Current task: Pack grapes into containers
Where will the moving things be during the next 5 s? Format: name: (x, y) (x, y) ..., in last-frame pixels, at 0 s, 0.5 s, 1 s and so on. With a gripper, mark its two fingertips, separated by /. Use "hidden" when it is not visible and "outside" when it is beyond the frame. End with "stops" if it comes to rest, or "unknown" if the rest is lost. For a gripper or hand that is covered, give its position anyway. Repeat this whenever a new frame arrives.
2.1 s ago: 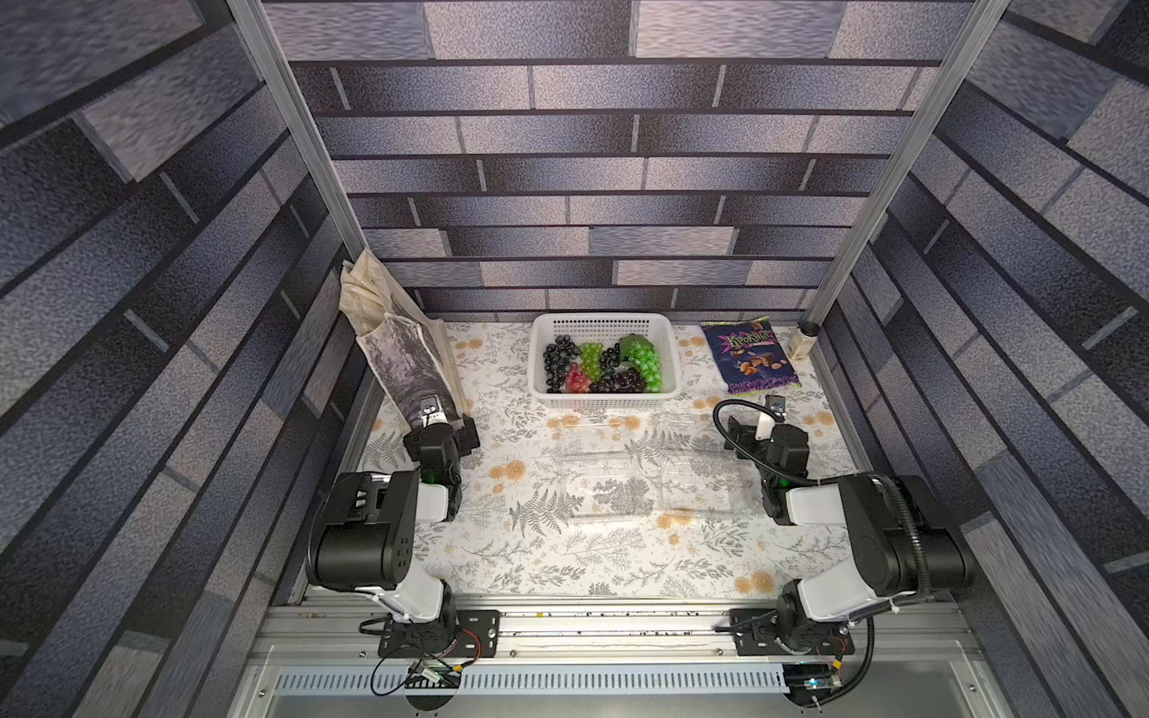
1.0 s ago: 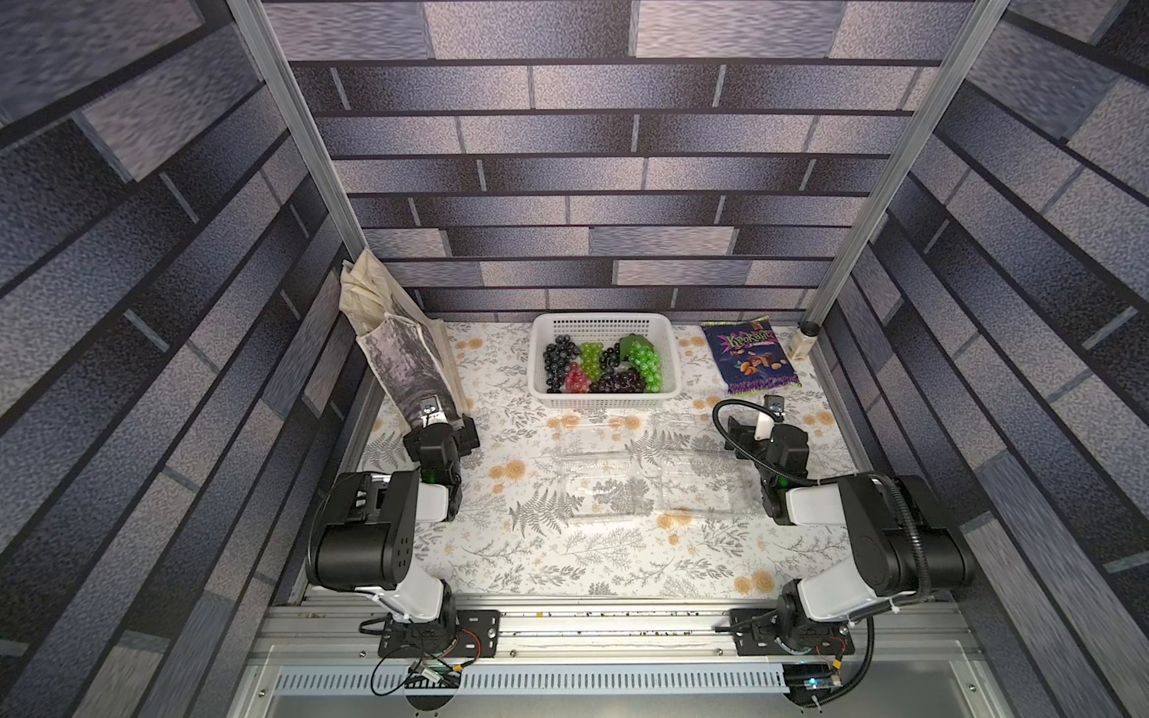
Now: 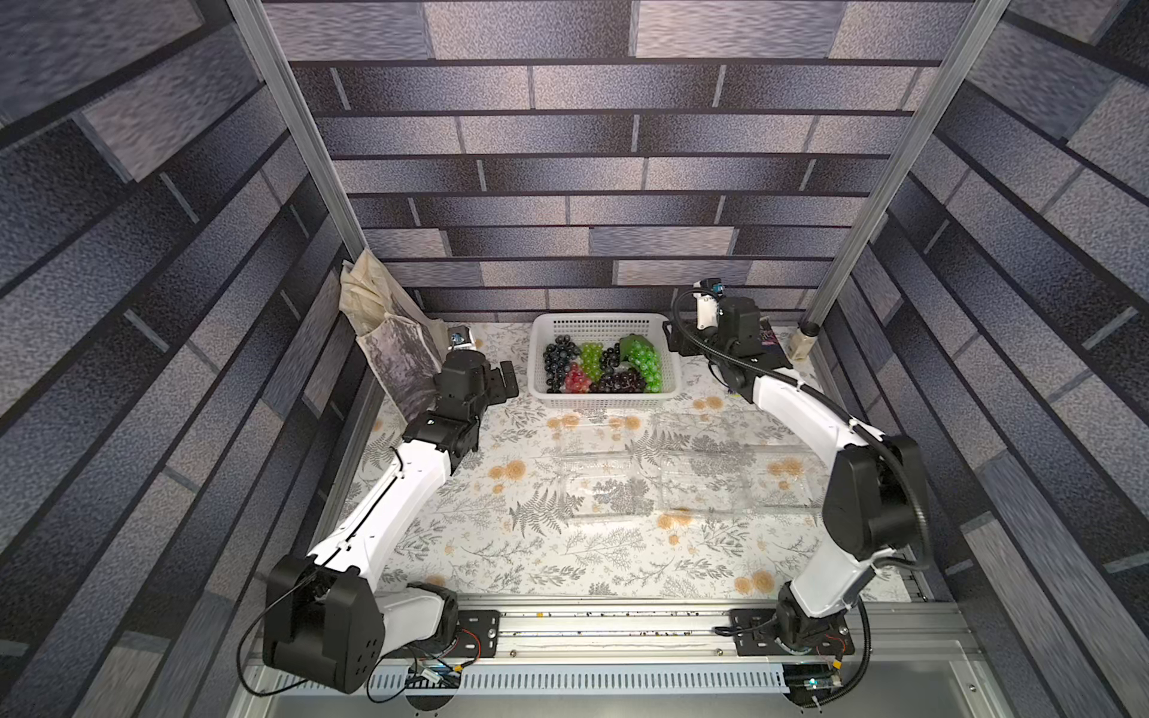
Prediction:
green grape bunch: (643, 361) (643, 362) (643, 363) (643, 363) (644, 359) (639, 323) (646, 313) (639, 378) (623, 452) (623, 468) (618, 480)
robot's left gripper: (460, 374)/(507, 365) (495, 395)/(537, 386) (501, 397)/(542, 388) (502, 397)/(543, 388) (502, 397)/(543, 388) (503, 393)/(544, 384) (506, 389)/(549, 381) (495, 391)/(540, 382) (483, 405)/(529, 394) (483, 413)/(529, 402) (482, 416)/(528, 405)
robot's right gripper: (667, 323)/(698, 321) (629, 347)/(653, 345) (639, 351)/(655, 348) (648, 346)/(648, 345) (650, 339)/(651, 339) (651, 305)/(652, 305) (668, 272)/(668, 272) (650, 354)/(650, 354) (632, 430)/(633, 429) (632, 449)/(633, 448) (630, 462)/(631, 461)

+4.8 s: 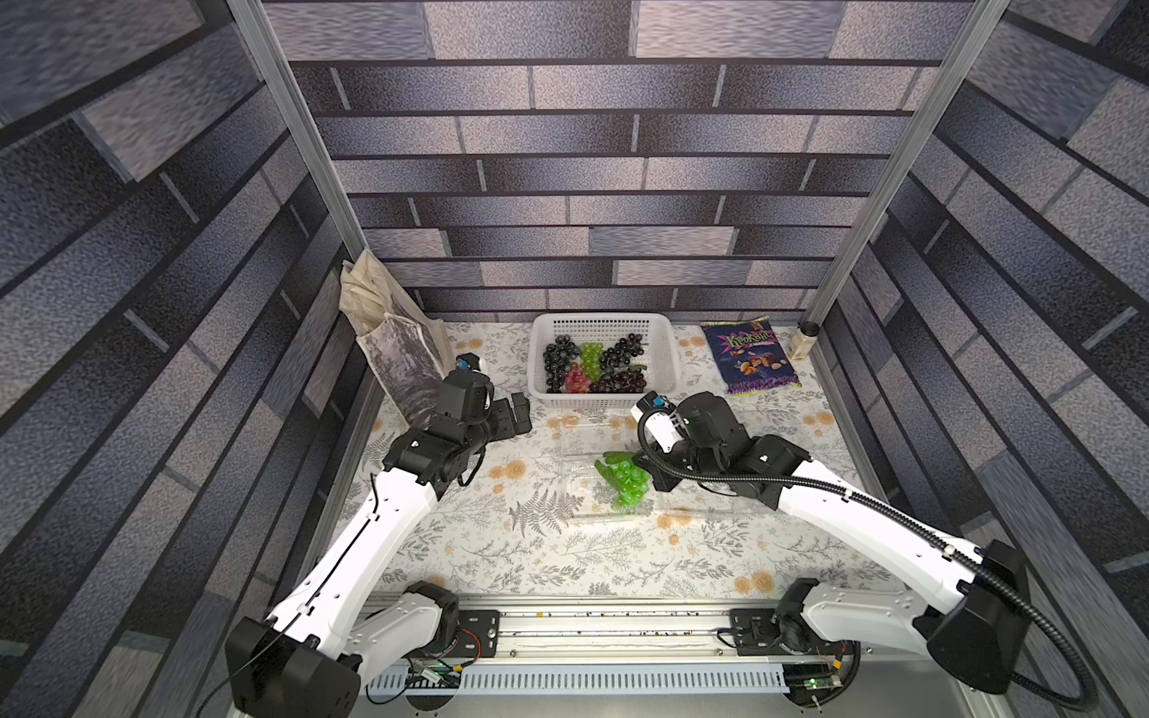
green grape bunch: (623, 477) (610, 485) (607, 499) (607, 497) (608, 497) (605, 497) stops
robot's left gripper: (483, 415)/(529, 405) (481, 418)/(527, 408) (481, 418)/(527, 408) (488, 420)/(535, 412) (476, 423)/(523, 413) (468, 422)/(514, 409) (469, 424)/(514, 411) (501, 395)/(546, 387) (515, 381)/(557, 372) stops
robot's right gripper: (633, 460)/(634, 460) (618, 470)/(618, 470) (599, 487)/(602, 485) (596, 480)/(610, 469) (582, 505)/(591, 497) (558, 507)/(567, 501) (551, 495)/(562, 488) (600, 348)/(617, 343) (620, 342)/(637, 343) (624, 330)/(644, 333) (629, 338)/(647, 339)

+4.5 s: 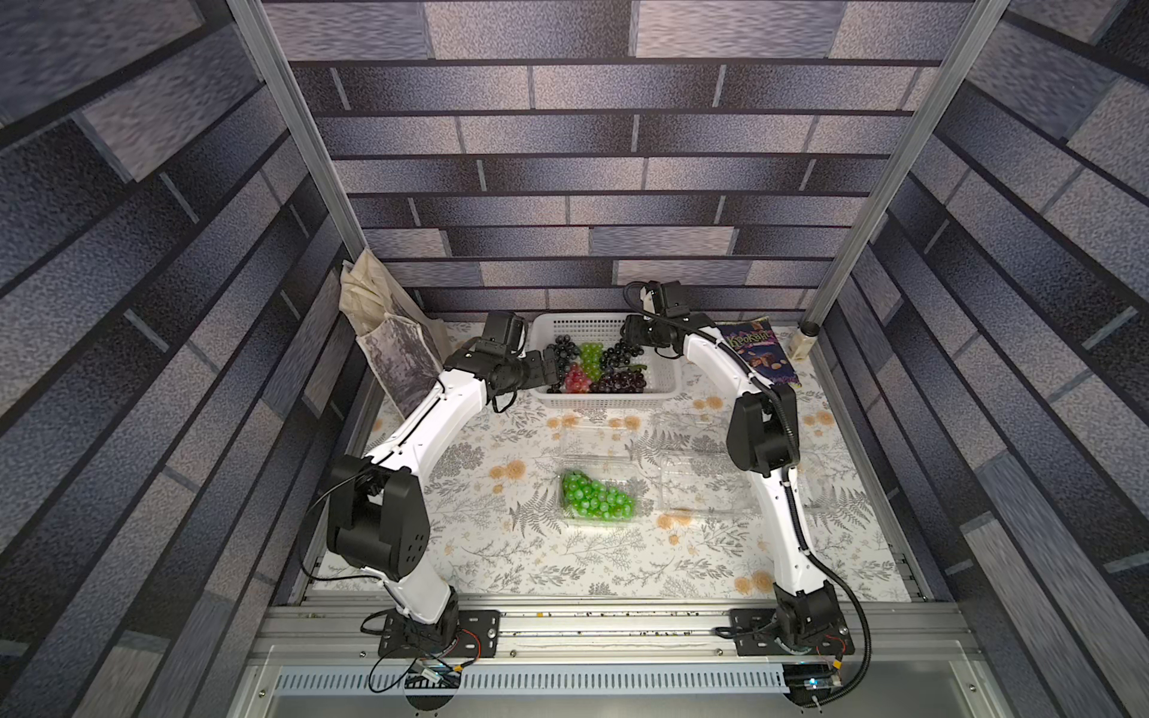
black grape bunch: (621, 352) (620, 353) (620, 353) (619, 354) (623, 347) (631, 328) (625, 339) (623, 416) (629, 458) (630, 467) (623, 476)
robot's left gripper: (516, 378)/(557, 369) (519, 374)/(559, 364) (519, 375)/(558, 365) (518, 376)/(557, 365) (518, 377)/(557, 366) (523, 375)/(563, 365) (518, 378)/(559, 367) (508, 403)/(552, 392) (505, 413)/(550, 404) stops
robot's right gripper: (624, 330)/(644, 333) (629, 338)/(647, 339) (630, 336)/(648, 337) (638, 336)/(639, 336) (641, 330)/(642, 330) (644, 300)/(645, 300) (638, 315)/(639, 315) (635, 393)/(636, 393) (637, 442)/(639, 441) (637, 451)/(638, 451) (622, 468)/(623, 467)

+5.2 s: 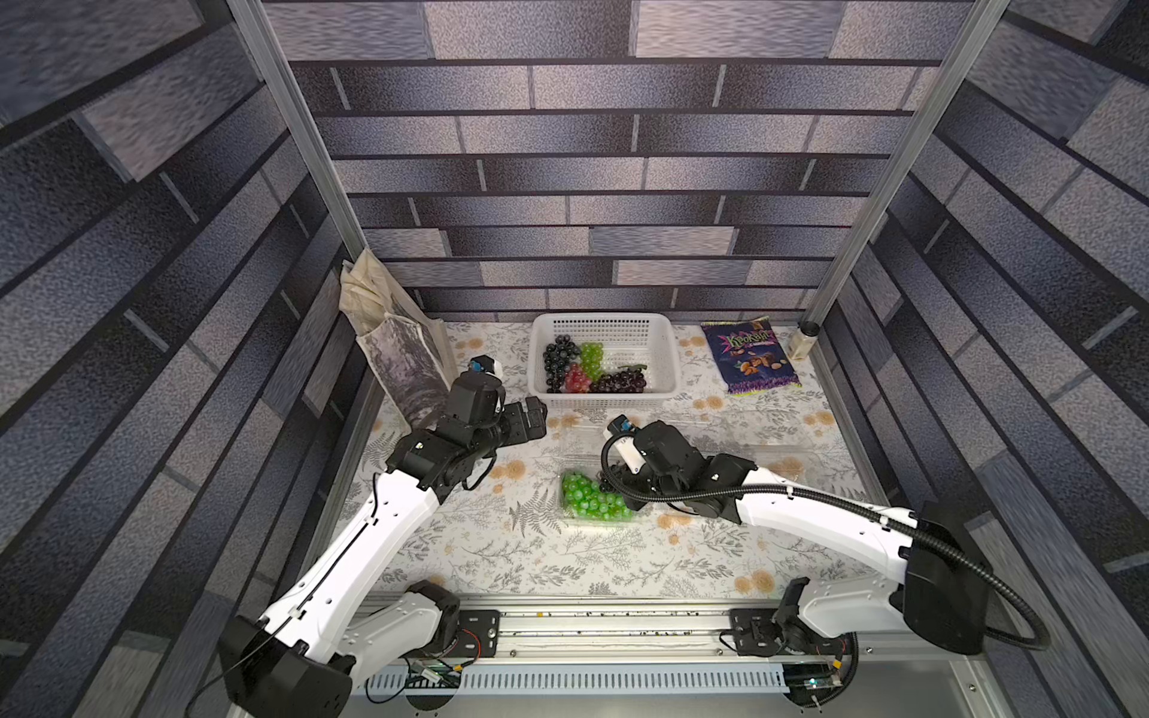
robot's left gripper: (501, 420)/(546, 410) (500, 420)/(546, 410) (501, 420)/(546, 411) (502, 423)/(547, 414) (506, 426)/(551, 417) (514, 444)/(558, 436) (534, 446)/(574, 438) (545, 449)/(583, 441) (551, 446)/(587, 437) stops
robot's right gripper: (613, 477)/(614, 476) (592, 492)/(596, 489) (585, 490)/(601, 475) (590, 472)/(601, 465) (589, 486)/(594, 484) (597, 474)/(616, 465) (628, 446)/(648, 449) (619, 438)/(642, 441) (618, 441)/(642, 445) (614, 446)/(637, 451) (605, 435)/(625, 441)

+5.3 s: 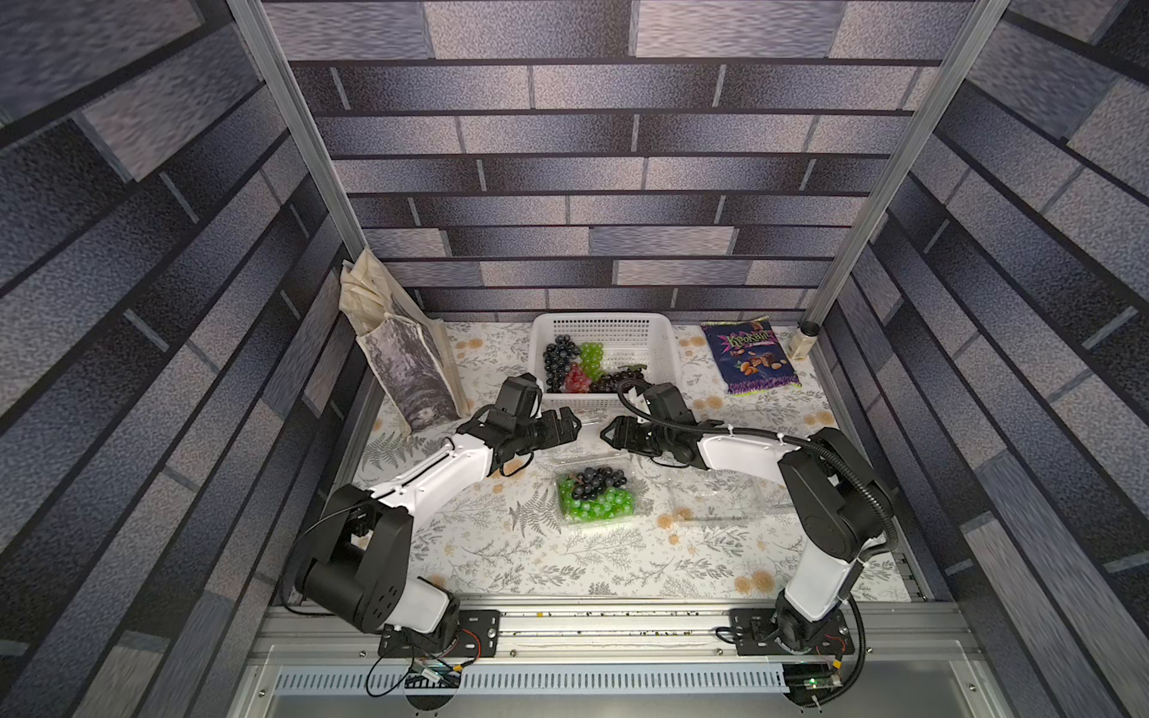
robot's left gripper: (544, 437)/(580, 426) (542, 453)/(577, 441) (547, 449)/(583, 438) (547, 444)/(582, 432) (546, 443)/(582, 431) (541, 455)/(579, 443) (543, 437)/(581, 426) (543, 431)/(581, 419) (537, 413)/(574, 400) (532, 404)/(568, 390) (541, 424)/(574, 416)
robot's right gripper: (603, 434)/(623, 440) (602, 433)/(621, 438) (602, 439)/(619, 445) (603, 435)/(619, 442) (604, 429)/(619, 435) (605, 434)/(620, 441) (599, 421)/(615, 427) (594, 416)/(614, 420) (588, 415)/(607, 416) stops

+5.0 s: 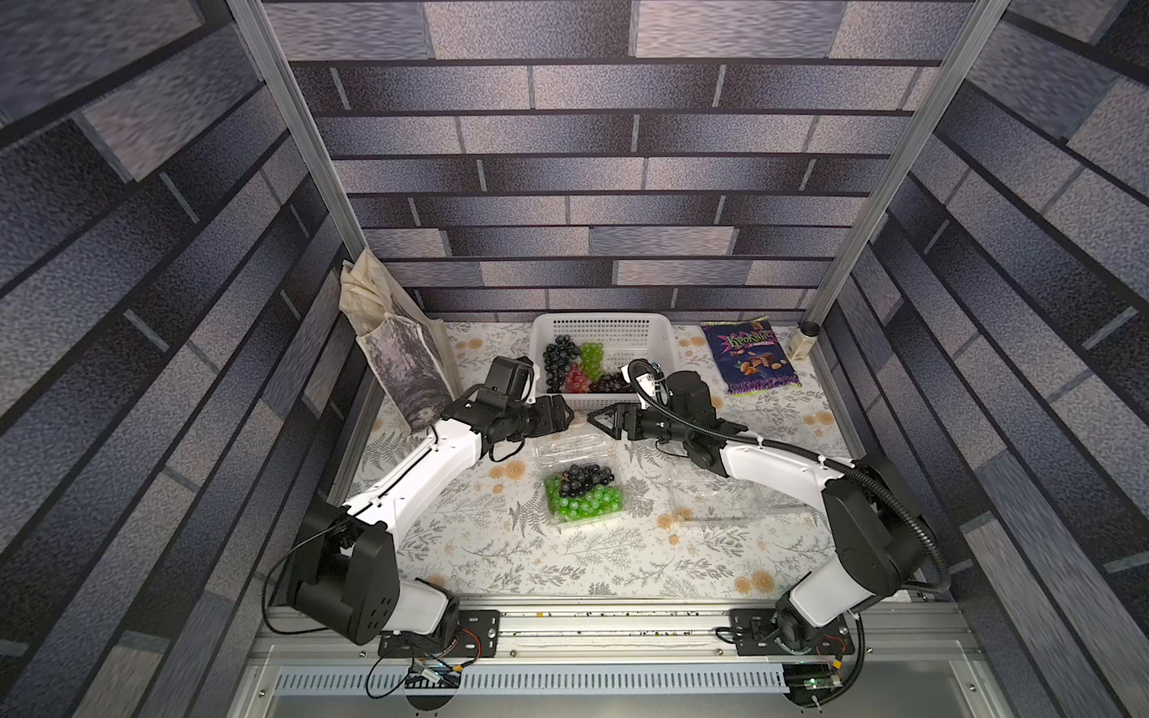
clear plastic clamshell container: (580, 472) (582, 479) (583, 483) (585, 492) (583, 495) (582, 494) (579, 493) (576, 491) stops
robot's left gripper: (541, 424)/(574, 416) (553, 440)/(587, 436) (568, 466)/(604, 468) (572, 487)/(608, 492) (566, 489)/(603, 494) (563, 489)/(600, 495) (555, 487)/(591, 490) (551, 486)/(588, 489) (551, 487)/(587, 490) (540, 475)/(579, 475) (507, 505)/(551, 496)
robot's right gripper: (588, 418)/(604, 417) (611, 424)/(629, 422) (633, 466)/(652, 467) (628, 499)/(645, 506) (621, 500)/(633, 509) (624, 503)/(632, 509) (616, 497)/(621, 502) (612, 497)/(617, 502) (614, 496)/(615, 497) (611, 481)/(621, 488) (604, 457)/(628, 457)

